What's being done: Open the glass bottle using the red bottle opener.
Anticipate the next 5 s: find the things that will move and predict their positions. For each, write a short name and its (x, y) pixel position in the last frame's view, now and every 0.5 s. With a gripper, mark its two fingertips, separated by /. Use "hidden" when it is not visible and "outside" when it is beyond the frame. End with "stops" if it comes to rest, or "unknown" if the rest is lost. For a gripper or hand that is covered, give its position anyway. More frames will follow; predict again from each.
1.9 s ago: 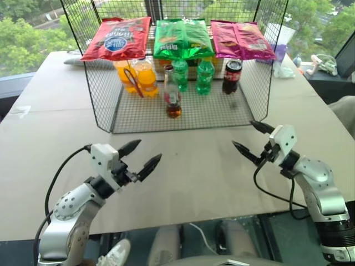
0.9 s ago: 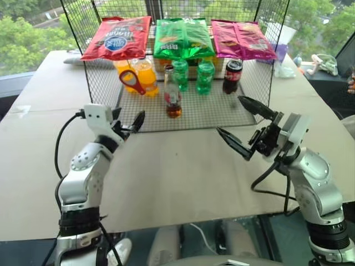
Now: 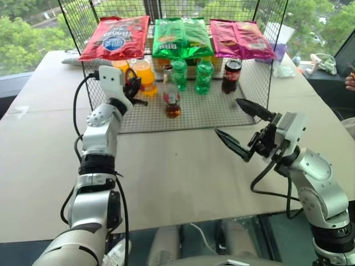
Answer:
red bottle opener: (132, 81) (132, 84) (142, 101) (168, 118) (180, 120) (183, 120) stops
left gripper: (131, 77)/(140, 78) (135, 81)/(140, 82) (148, 100)/(153, 102) (177, 116)/(181, 118) (190, 121)/(194, 123) (194, 122)/(198, 123) (195, 120)/(198, 122) (194, 120)/(198, 122) (192, 119)/(197, 121) (189, 114)/(194, 115) (190, 117)/(195, 118)
right gripper: (236, 99)/(214, 129) (237, 101)/(216, 129) (236, 108)/(216, 133) (215, 131)/(203, 149) (195, 127)/(190, 136) (194, 127)/(189, 134) (193, 135)/(186, 143) (192, 138)/(187, 141) (192, 137)/(187, 140) (193, 134)/(188, 137) (193, 132)/(187, 137)

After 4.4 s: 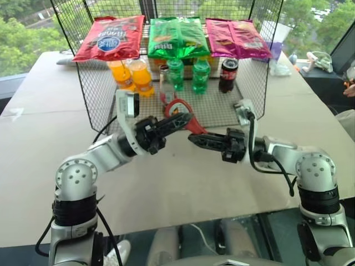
red bottle opener: (184, 116) (184, 118) (184, 121) (185, 122) (185, 123) (185, 123) (195, 118) (207, 113) (210, 112) stops
left gripper: (189, 113)/(194, 115) (190, 116)/(194, 118) (191, 119)/(195, 121) (191, 121)/(196, 123) (192, 123)/(196, 125) (192, 124)/(197, 127) (168, 111)/(181, 115) (145, 94)/(166, 101) (154, 88)/(175, 97) (164, 86)/(184, 93) (166, 87)/(184, 91)
right gripper: (192, 134)/(188, 137) (193, 132)/(187, 137) (194, 130)/(186, 137) (194, 129)/(186, 137) (193, 130)/(186, 137) (192, 132)/(187, 138) (199, 129)/(195, 132) (209, 123)/(204, 126) (211, 122)/(206, 125) stops

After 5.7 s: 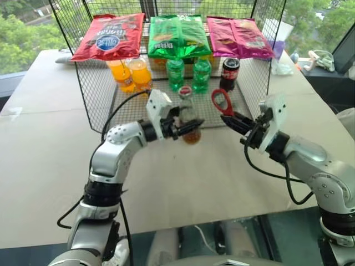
red bottle opener: (224, 104) (222, 109) (219, 110) (216, 111) (212, 111) (209, 111) (208, 112) (211, 112) (205, 112) (204, 110) (199, 110)
glass cola bottle: (189, 117) (193, 129) (195, 132) (197, 134) (199, 135) (198, 134) (198, 134) (197, 133) (195, 133) stops
red metal bottle cap: (185, 91) (192, 107) (195, 111) (200, 113) (204, 115) (201, 114) (201, 112) (199, 111) (195, 111) (194, 109) (191, 109)
left gripper: (186, 108)/(204, 120) (192, 114)/(210, 133) (195, 116)/(211, 134) (197, 118)/(211, 135) (200, 119)/(211, 136) (200, 121)/(209, 134) (199, 120)/(209, 134) (198, 120)/(207, 132) (195, 120)/(205, 132) (195, 119)/(205, 130) (192, 118)/(202, 129)
right gripper: (229, 111)/(221, 116) (227, 115)/(218, 120) (225, 117)/(217, 121) (223, 117)/(215, 122) (220, 116)/(212, 122) (217, 116)/(210, 122) (216, 115)/(211, 121) (219, 111)/(216, 118) (215, 109)/(212, 115) (214, 107)/(210, 114) (209, 107)/(205, 114)

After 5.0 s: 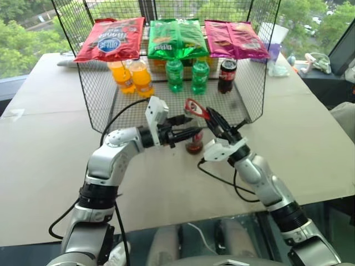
red bottle opener: (199, 110) (205, 109) (209, 110) (214, 106) (210, 99) (242, 117) (230, 142) (233, 146) stops
glass cola bottle: (194, 132) (196, 131) (199, 131) (202, 131) (202, 131) (199, 131) (197, 131) stops
red metal bottle cap: (191, 109) (198, 108) (203, 109) (206, 107) (204, 100) (204, 173) (200, 179) stops
left gripper: (192, 118)/(202, 129) (197, 117)/(206, 129) (200, 119)/(210, 130) (204, 119)/(213, 130) (204, 119)/(213, 131) (201, 118)/(211, 131) (199, 118)/(209, 130) (189, 112)/(205, 130) (189, 112)/(203, 132) (182, 119)/(196, 140) (168, 132)/(182, 151)
right gripper: (209, 107)/(205, 114) (215, 104)/(212, 111) (219, 104)/(217, 110) (223, 98)/(222, 105) (220, 92)/(220, 99) (248, 122)/(243, 126) (232, 145)/(228, 150) (254, 131)/(236, 141) (257, 124)/(236, 138) (261, 127)/(241, 143) (270, 136)/(251, 154)

